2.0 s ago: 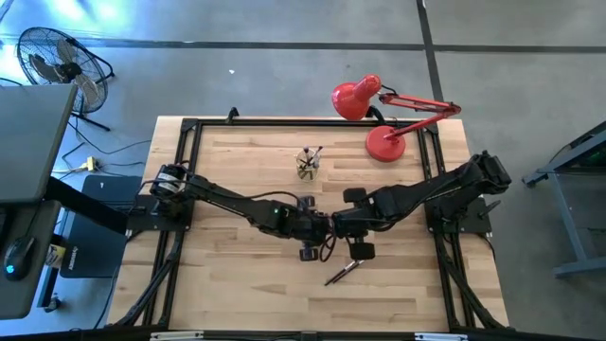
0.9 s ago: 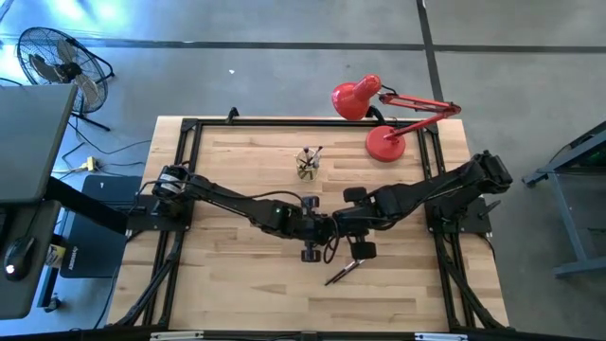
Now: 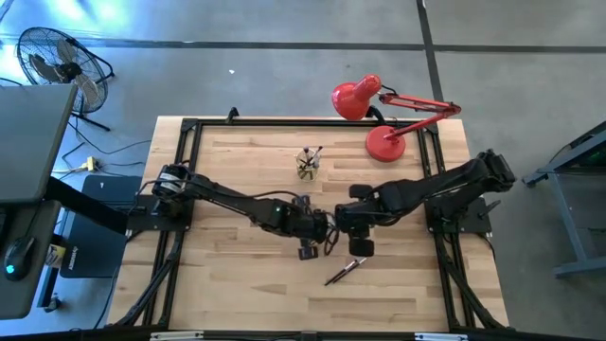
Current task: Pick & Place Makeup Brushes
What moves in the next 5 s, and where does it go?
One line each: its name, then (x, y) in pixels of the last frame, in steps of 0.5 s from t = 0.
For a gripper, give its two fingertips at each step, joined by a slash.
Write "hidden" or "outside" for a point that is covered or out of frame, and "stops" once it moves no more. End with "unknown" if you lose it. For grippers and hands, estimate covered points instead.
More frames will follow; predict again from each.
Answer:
thin black makeup brush: hidden (304, 225) (318, 216) (319, 215) (320, 214) (320, 214) (318, 206) (314, 183) (311, 163) (310, 153) hidden
robot's left gripper: (318, 227)/(318, 228) (309, 226)/(309, 227) (325, 220)/(325, 220) (329, 213)/(329, 214) (329, 214)/(329, 215) (328, 215)/(329, 217) (322, 213)/(323, 216) (293, 201)/(293, 203) (272, 205)/(272, 206) (272, 199)/(272, 200) (272, 198)/(272, 198)
robot's right gripper: (348, 230)/(348, 223) (362, 227)/(366, 218) (342, 208)/(343, 203) (332, 203)/(334, 197) (330, 194)/(330, 191) (329, 194)/(329, 194) (329, 197)/(329, 197) (326, 183)/(326, 183) (309, 143)/(309, 143) (304, 150)/(304, 150) (302, 156)/(305, 153)

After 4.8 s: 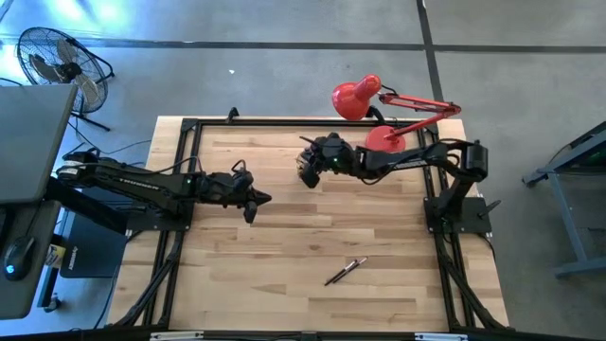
robot's left gripper: (272, 198)/(272, 198) (272, 199)/(272, 199) (273, 205)/(273, 205) (284, 220)/(284, 220) (311, 229)/(311, 229) (318, 238)/(318, 238) stops
robot's right gripper: (302, 156)/(302, 156) (306, 152)/(311, 145) (327, 173)/(331, 167) (357, 201)/(358, 200) (381, 225)/(381, 224) (393, 246)/(393, 246) (381, 260)/(381, 259) (374, 260)/(372, 253) (369, 262)/(367, 257) (369, 260)/(367, 256) (375, 260)/(375, 260)

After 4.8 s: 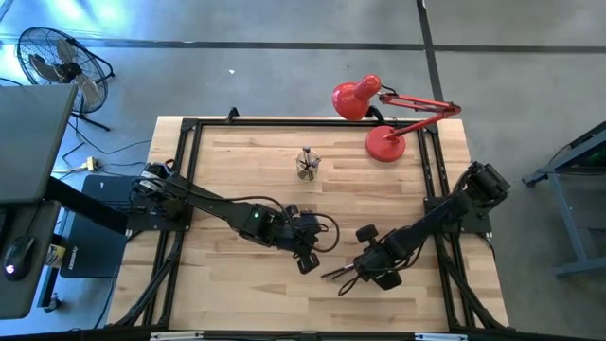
dark makeup brush with silver ferrule: (350, 269) (346, 255) (342, 241) (342, 230) (354, 232) (359, 229) (339, 221) (326, 215) (325, 216) (326, 218) (327, 221)
robot's left gripper: (318, 240)/(318, 240) (318, 229)/(321, 238) (321, 223)/(323, 234) (312, 216)/(312, 227) (297, 212)/(297, 222) (316, 218)/(314, 228) (328, 211)/(325, 220) (331, 209)/(327, 217) (331, 203)/(328, 210) (330, 210)/(330, 211) (324, 213)/(324, 214)
robot's right gripper: (371, 260)/(370, 260) (370, 253)/(370, 253) (358, 233)/(358, 233) (357, 229)/(357, 229) (369, 229)/(369, 229) (381, 236)/(381, 236) (364, 234)/(364, 234) (352, 228)/(352, 228) stops

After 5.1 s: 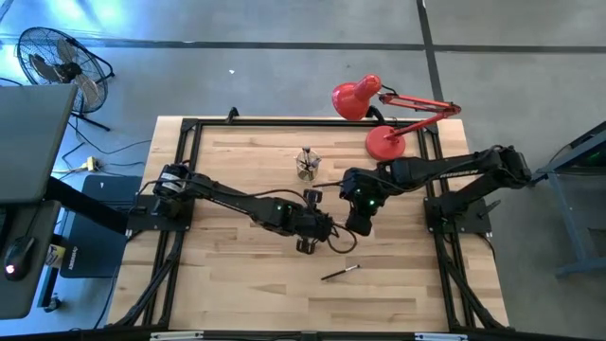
dark makeup brush with silver ferrule: (328, 222) hidden hidden (291, 181) (286, 151) (302, 149) (308, 156) (310, 159) stops
robot's left gripper: (324, 216)/(323, 216) (323, 225)/(323, 226) (338, 227)/(338, 228) (289, 176)/(289, 177) (291, 149)/(292, 149) (310, 151)/(310, 152) (312, 151)/(312, 154) (312, 157)/(312, 157) (313, 159)/(313, 160) (316, 159)/(315, 160) (314, 145)/(314, 146)
robot's right gripper: (349, 225)/(349, 225) (378, 221)/(378, 221) (376, 238)/(376, 238) (364, 227)/(364, 227) (348, 193)/(348, 193) (341, 197)/(341, 197) stops

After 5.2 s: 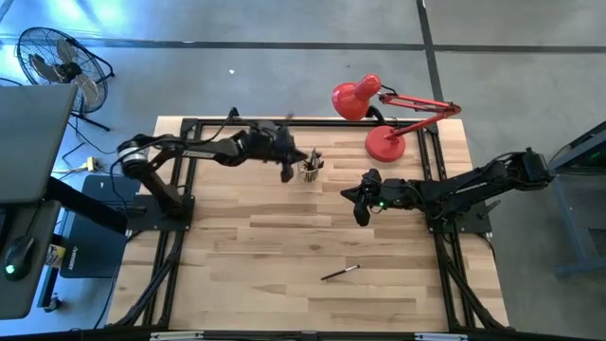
black makeup brush with silver ferrule: (341, 273) (341, 273) (341, 273) (341, 273) (341, 273) (341, 273) (341, 273) (341, 273) (341, 273) (335, 267) (327, 261)
robot's left gripper: (310, 153)/(310, 154) (311, 168)/(312, 169) (311, 214)/(311, 215) (296, 241)/(296, 241) (280, 251)/(280, 251) (279, 257)/(279, 257) (292, 256)/(292, 256) (292, 256)/(292, 256) (293, 252)/(293, 252) (299, 245)/(300, 250) (307, 253)/(307, 260)
robot's right gripper: (341, 193)/(341, 193) (340, 195)/(340, 195) (345, 214)/(345, 214) (342, 221)/(342, 221) (349, 246)/(349, 246) (362, 263)/(363, 258) (366, 267)/(366, 259) (361, 269)/(360, 261) (361, 271)/(360, 266) (358, 268)/(358, 268) (345, 258)/(345, 257)

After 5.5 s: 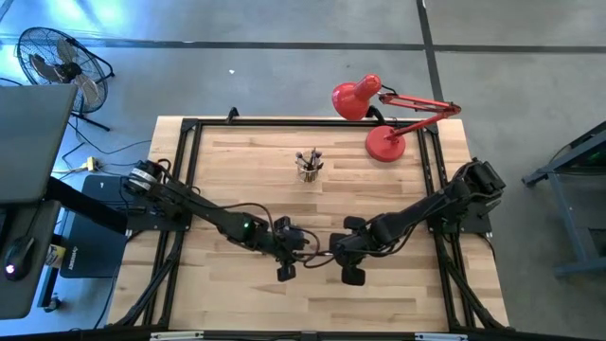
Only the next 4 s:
black makeup brush with silver ferrule: (319, 254) (318, 254) (318, 255) (317, 250) (316, 237) (318, 220) (324, 220) (326, 222) (326, 224)
robot's left gripper: (303, 250)/(304, 257) (304, 253)/(304, 257) (303, 262)/(303, 262) (300, 259)/(300, 260) (294, 254)/(294, 254) (315, 237)/(315, 237) (324, 239)/(324, 239) (324, 239)/(324, 239) (325, 242)/(325, 247)
robot's right gripper: (342, 257)/(342, 257) (341, 257)/(341, 257) (340, 258)/(340, 258) (340, 262)/(341, 255) (361, 256)/(365, 247) (339, 231)/(341, 227) (328, 215)/(330, 209) stops

